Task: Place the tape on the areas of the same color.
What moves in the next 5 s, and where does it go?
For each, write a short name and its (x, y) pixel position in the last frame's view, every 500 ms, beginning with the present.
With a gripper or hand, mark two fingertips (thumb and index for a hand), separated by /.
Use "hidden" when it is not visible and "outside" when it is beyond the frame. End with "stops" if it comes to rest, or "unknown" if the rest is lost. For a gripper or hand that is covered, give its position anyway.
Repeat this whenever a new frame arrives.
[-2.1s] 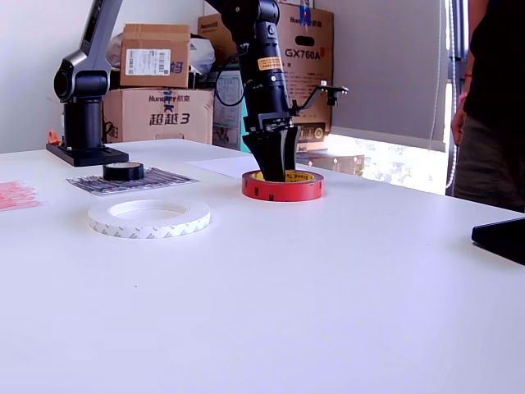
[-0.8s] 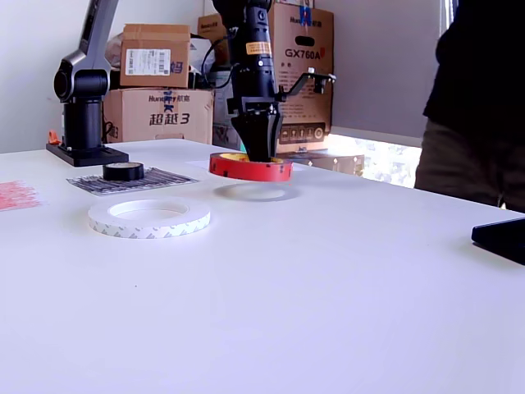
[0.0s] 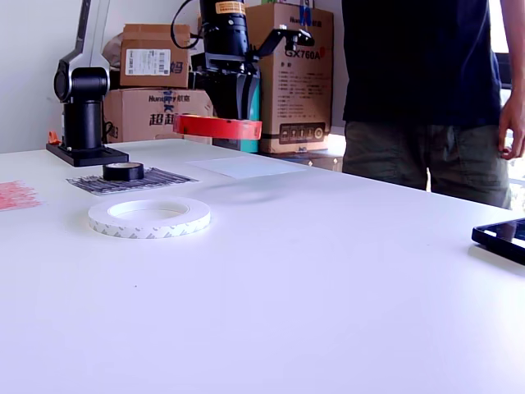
red tape roll: (217, 127) (194, 101) (195, 103) (154, 85) (103, 95) (52, 104) (2, 113) (1, 136) (0, 159) (0, 176) (0, 181)
black robot gripper: (233, 129)/(244, 129) (211, 102)/(223, 103) (212, 104)/(225, 105) (175, 85)/(188, 86) (124, 96)/(137, 96) (73, 106)/(87, 106) (22, 116)/(36, 117) (15, 138)/(28, 139) (8, 160)/(20, 161) (2, 179)/(13, 180) (0, 188)/(10, 190)
human hand with pink wristband: outside outside (376, 146)/(377, 154) (424, 109)/(424, 115) (422, 115)/(422, 121) (419, 120)/(420, 126) (417, 126)/(418, 132) stops
other human hand: (501, 151)/(505, 158) (490, 135)/(493, 144) (518, 148)/(522, 154) outside outside outside outside outside outside outside outside

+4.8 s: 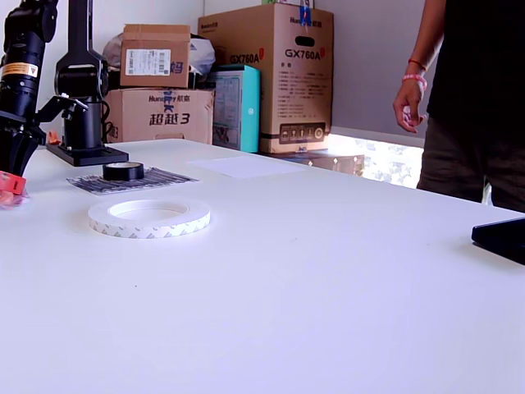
black robot gripper: (0, 188)/(10, 190) (0, 188)/(10, 190) (0, 187)/(10, 189) (1, 185)/(14, 186) (3, 170)/(20, 173) (4, 128)/(20, 132) (26, 94)/(41, 98) (50, 115)/(71, 118) (75, 136)/(101, 137) (109, 145)/(132, 147) (122, 164)/(143, 167)

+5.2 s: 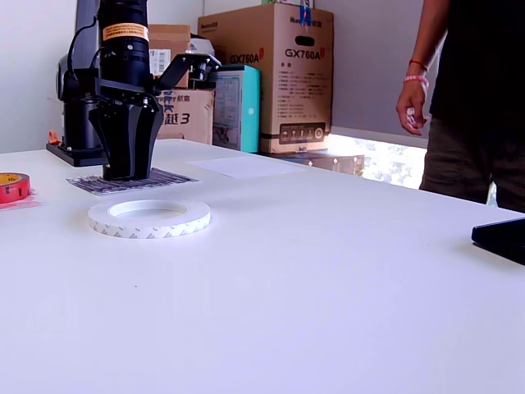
white tape roll: (149, 217) (149, 217) (149, 217) (149, 217) (148, 217) (144, 218) (141, 218) (134, 219) (129, 202) (155, 172) (207, 162)
black robot gripper: (120, 176)/(141, 179) (120, 178)/(143, 180) (124, 184)/(147, 186) (138, 194)/(157, 193) (148, 196)/(163, 193) (148, 200)/(161, 197) (147, 205)/(158, 200) (144, 206)/(157, 201) (143, 191)/(157, 187) (166, 164)/(177, 160) (212, 154)/(217, 151)
human hand with pink wristband: (420, 127)/(421, 135) (418, 127)/(419, 134) (417, 128)/(418, 134) (418, 128)/(418, 135) (425, 127)/(426, 135) (444, 127)/(444, 135) (462, 126)/(462, 135) (466, 125)/(466, 133) (470, 126)/(469, 134) (476, 128)/(476, 137) (477, 124)/(478, 133)

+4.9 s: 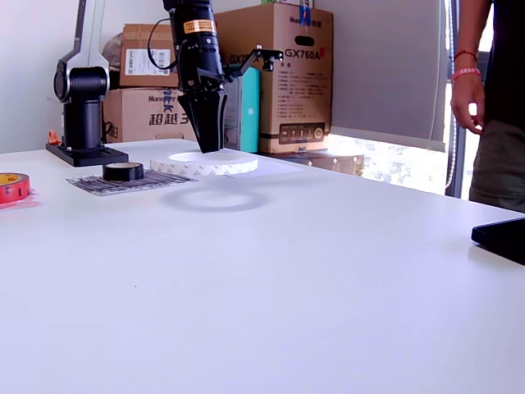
white tape roll: (204, 163) (220, 151) (232, 126) (215, 149) (230, 146) (236, 155) (236, 162) (237, 163) stops
black tape roll: (123, 172) (123, 172) (123, 172) (123, 172) (123, 172) (123, 172) (156, 183) (178, 203) (88, 225) stops
black robot gripper: (210, 154)/(216, 151) (221, 145)/(224, 143) (229, 123)/(232, 120) (213, 143)/(216, 141) (226, 142)/(228, 139) (232, 150)/(234, 147) (234, 156)/(236, 153) (234, 156)/(237, 153) (232, 152)/(236, 149) (225, 122)/(230, 119) (179, 32)/(185, 28)
human hand with pink wristband: (480, 125)/(481, 134) (470, 122)/(469, 129) (468, 125)/(467, 132) (463, 126)/(462, 132) (442, 127)/(440, 133) (282, 148)/(253, 144) (202, 171)/(170, 164) (280, 182)/(265, 177) (478, 161)/(465, 154) (461, 140)/(460, 147) (490, 141)/(489, 149)

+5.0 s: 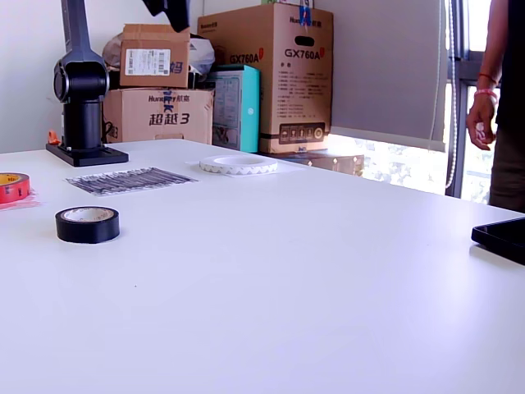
black robot gripper: (179, 32)/(185, 28) (16, 53)/(47, 67) (0, 46)/(26, 68) outside outside outside outside (84, 60)/(114, 89) (86, 77)/(121, 97) (89, 107)/(133, 112) (86, 115)/(135, 123)
human hand with pink wristband: (490, 141)/(489, 149) (501, 143)/(501, 151) (509, 92)/(498, 100) (505, 100)/(493, 103) (502, 123)/(496, 127) (502, 131)/(500, 137) (502, 131)/(500, 137) (502, 131)/(500, 137) (503, 132)/(501, 138) stops

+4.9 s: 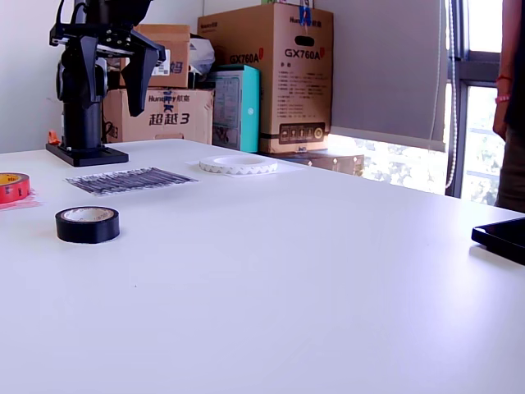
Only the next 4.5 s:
black tape roll: (88, 225) (88, 225) (88, 225) (88, 225) (88, 225) (86, 225) (85, 225) (83, 225) (83, 221) (104, 185)
black robot gripper: (86, 108)/(135, 116) (87, 143)/(135, 154) (90, 136)/(134, 151) (77, 184)/(120, 193) (81, 211)/(125, 216) (87, 217)/(123, 220) (91, 220)/(118, 222) (96, 223)/(113, 223) (98, 221)/(112, 222) (118, 186)/(131, 188)

